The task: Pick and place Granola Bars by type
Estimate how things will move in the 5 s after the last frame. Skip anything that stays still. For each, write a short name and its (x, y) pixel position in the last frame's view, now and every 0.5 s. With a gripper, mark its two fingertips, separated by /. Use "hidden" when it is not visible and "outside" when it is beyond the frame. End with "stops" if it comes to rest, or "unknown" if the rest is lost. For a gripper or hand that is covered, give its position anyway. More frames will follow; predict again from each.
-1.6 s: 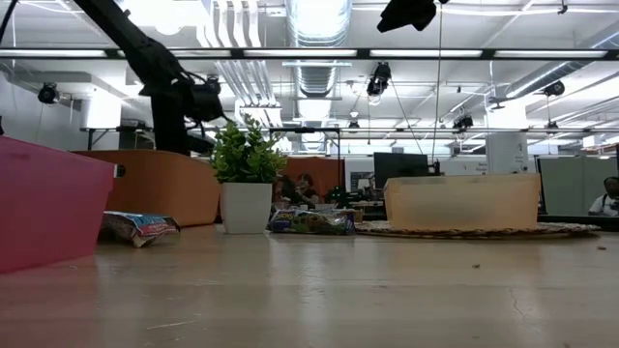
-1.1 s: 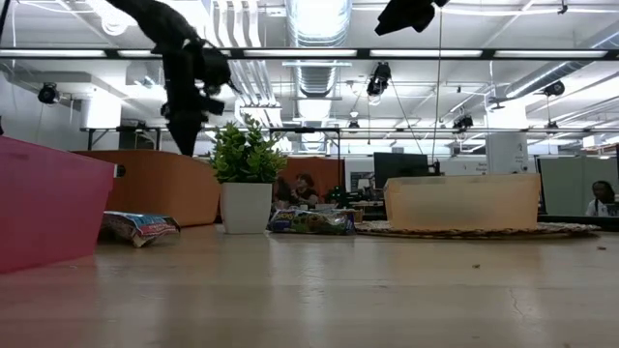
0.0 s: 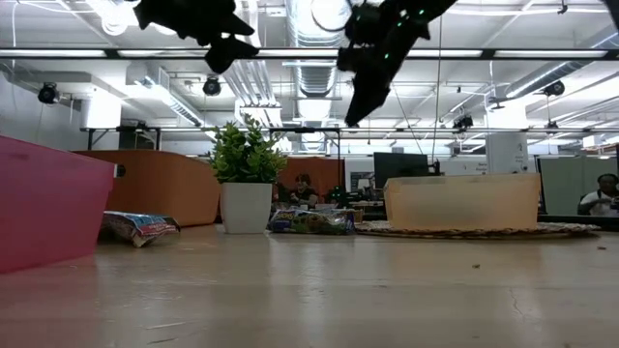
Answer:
purple and green wrapped granola bar: (311, 221) (311, 221) (311, 221) (311, 221) (311, 221) (311, 221) (311, 221) (314, 217) (330, 197) (332, 129) (327, 54)
robot's left gripper: (255, 50)/(250, 33) (246, 87)/(245, 72) (244, 96)/(245, 82) (245, 95)/(246, 81) (245, 94)/(247, 79) (245, 94)/(247, 78) (246, 93)/(247, 77) (247, 84)/(248, 66) (248, 78)/(249, 59) (263, 44)/(261, 26) (268, 17)/outside
robot's right gripper: (347, 121)/(348, 124) (340, 141)/(341, 145) (333, 137)/(336, 142) (322, 129)/(326, 137) (327, 142)/(331, 151) (325, 179)/(331, 186) (314, 212)/(320, 215) (316, 229)/(320, 231) (336, 213)/(336, 213) (334, 131)/(334, 131) (321, 59)/(321, 60)

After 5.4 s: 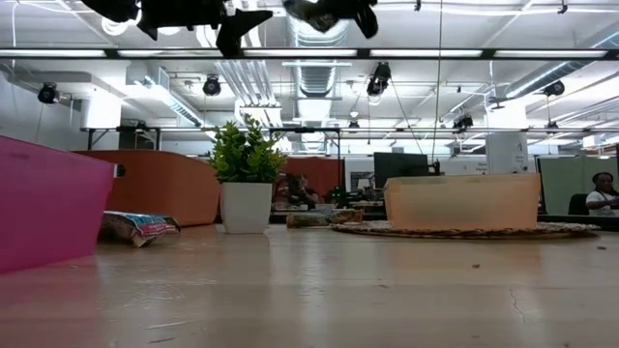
purple and green wrapped granola bar: (313, 12) hidden hidden hidden (253, 13) (222, 35) (122, 52) (48, 62) (12, 92) (5, 133) hidden
robot's left gripper: (270, 10)/outside outside outside outside outside (232, 10)/(232, 9) (152, 37)/(152, 37) (68, 58)/(68, 58) outside outside outside
robot's right gripper: (309, 17)/(309, 18) outside outside outside outside outside outside outside outside stops

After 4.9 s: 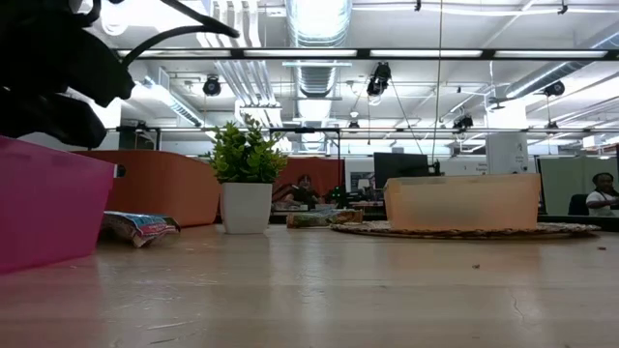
robot's left gripper: outside outside (76, 51)/(35, 8) outside outside outside outside outside outside outside outside

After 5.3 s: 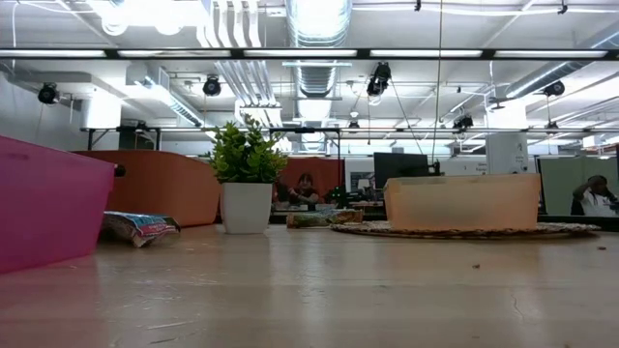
brown wrapped granola bar: hidden hidden hidden hidden hidden hidden hidden hidden hidden (33, 54) (19, 77)
robot's left gripper: outside outside outside outside outside outside outside outside outside (70, 1)/(70, 1) (26, 53)/(26, 53)

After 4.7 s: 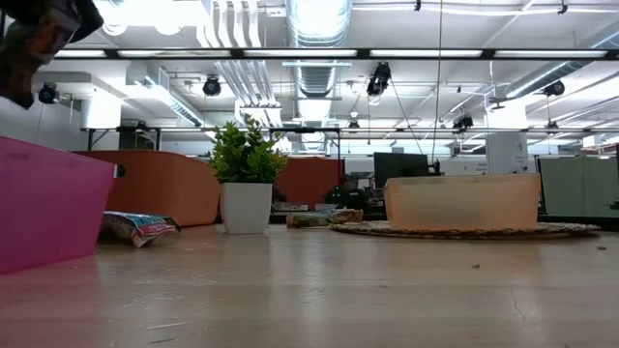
brown wrapped granola bar: (33, 54) (10, 93) hidden hidden hidden hidden hidden hidden hidden hidden hidden
robot's left gripper: (49, 21)/(49, 21) (0, 80)/outside outside outside (5, 79)/outside (162, 19)/outside (207, 15)/outside (223, 54)/(235, 45) (262, 81)/(274, 74) (278, 125)/(293, 120) (260, 167)/(276, 167)
robot's right gripper: outside outside outside outside outside outside/(359, 15) outside/(345, 15) outside/(358, 8) (390, 20)/(398, 36) (395, 39)/(399, 52) (379, 18)/(382, 33)

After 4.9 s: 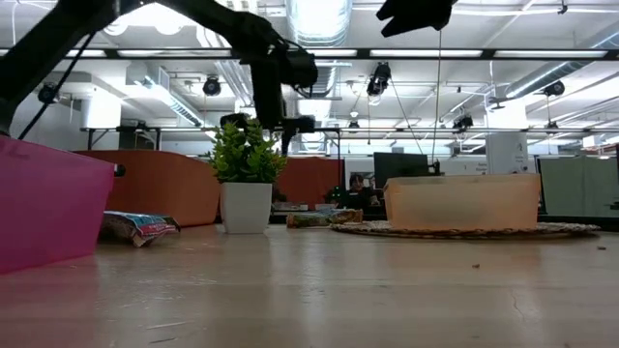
beige and yellow wrapped granola bar: hidden hidden hidden hidden hidden hidden hidden (279, 192) (296, 132) (292, 84) (258, 56)
robot's left gripper: (264, 160)/(279, 160) (259, 177)/(276, 176) (256, 183)/(272, 183) (254, 205)/(271, 207) (245, 211)/(262, 214) (255, 220)/(272, 221) (261, 222)/(263, 222) (276, 192)/(277, 192) (279, 140)/(279, 140) (280, 79)/(280, 79) (236, 62)/(237, 61)
robot's right gripper: (380, 20)/(383, 35) (374, 11)/(378, 28) (373, 10)/(377, 27) (372, 8)/(377, 26) (374, 5)/(376, 23) (375, 5)/(376, 24) (374, 5)/(375, 22) (374, 6)/(374, 20) outside outside outside

